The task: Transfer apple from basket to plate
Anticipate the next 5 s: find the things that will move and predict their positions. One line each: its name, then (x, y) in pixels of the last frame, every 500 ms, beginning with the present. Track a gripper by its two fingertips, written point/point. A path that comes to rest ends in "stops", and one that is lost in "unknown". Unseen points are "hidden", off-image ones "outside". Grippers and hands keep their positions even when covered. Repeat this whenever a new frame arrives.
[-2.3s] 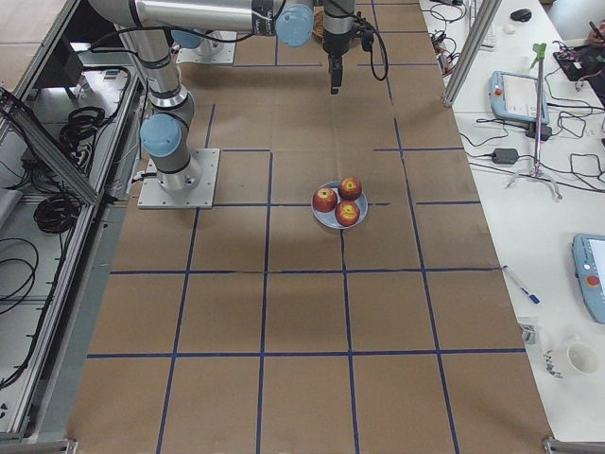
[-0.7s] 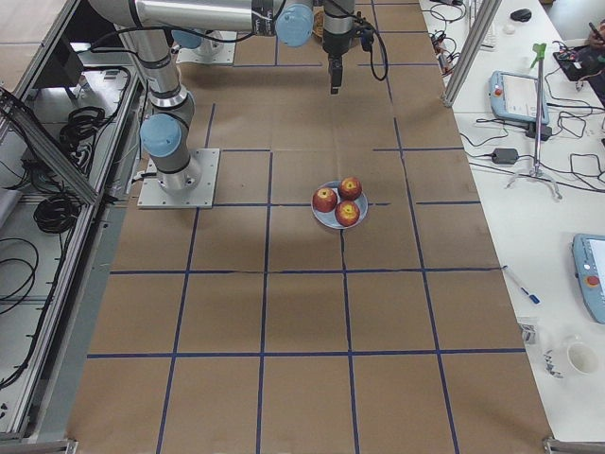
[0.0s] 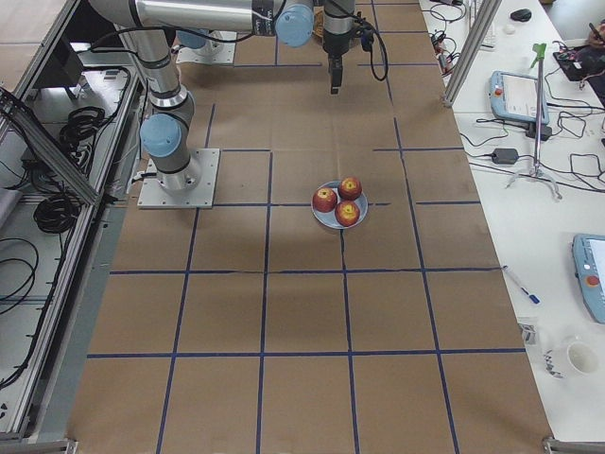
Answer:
robot's left gripper: outside outside/(319, 3) (334, 1)/(331, 13) (337, 14)/(333, 25) (335, 23)/(332, 34) (336, 26)/(333, 34) (338, 21)/(337, 28) (334, 12)/(334, 20) (330, 33)/(331, 41) (336, 69)/(339, 78) (338, 93)/(340, 102)

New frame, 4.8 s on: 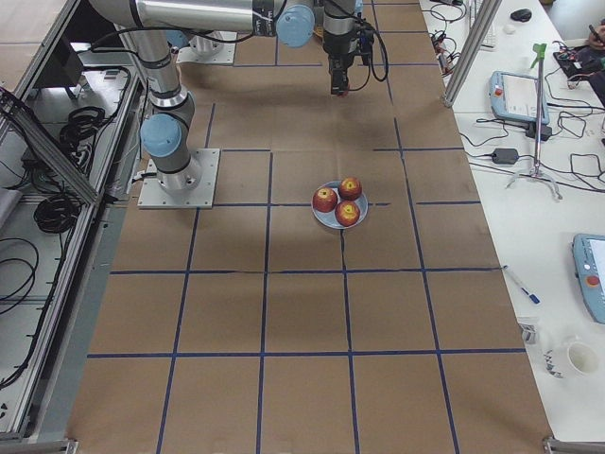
red-yellow apple: (340, 88) (334, 99) (334, 99) (334, 99) (334, 99) (334, 99) (334, 99) (334, 99) (334, 99) (336, 98) (339, 97)
robot's left gripper: (339, 86)/(341, 96) (334, 97)/(336, 107) (333, 98)/(334, 107) (337, 80)/(339, 94) (331, 21)/(332, 36) outside outside stops
robot's right gripper: (333, 74)/(334, 94) (332, 74)/(334, 94) (333, 74)/(334, 94) (333, 74)/(334, 94) (332, 74)/(334, 93) (336, 68)/(337, 87) (340, 60)/(341, 76) (337, 73)/(337, 89) (335, 90)/(335, 105) (336, 96)/(337, 109) (340, 96)/(340, 105)

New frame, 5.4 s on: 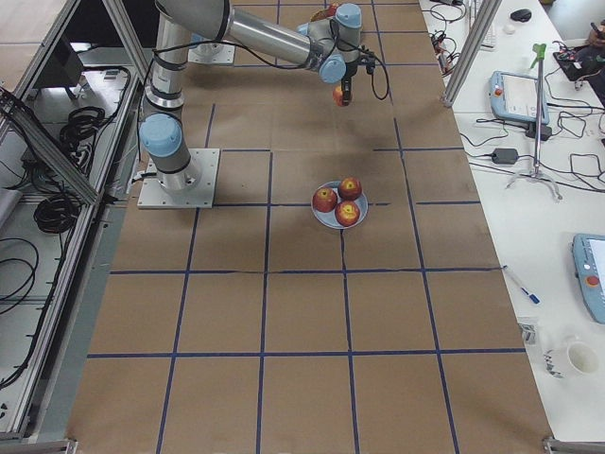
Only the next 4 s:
red-yellow apple: (341, 96) (341, 126) (341, 156) (341, 177) (342, 181) (343, 186) stops
robot's right gripper: (346, 95)/(346, 106) (352, 120)/(354, 132) (346, 160)/(349, 174) (343, 177)/(346, 190) (343, 184)/(347, 197) (345, 180)/(351, 202) (352, 162)/(359, 183) (345, 108)/(351, 128) (329, 78)/(330, 97)

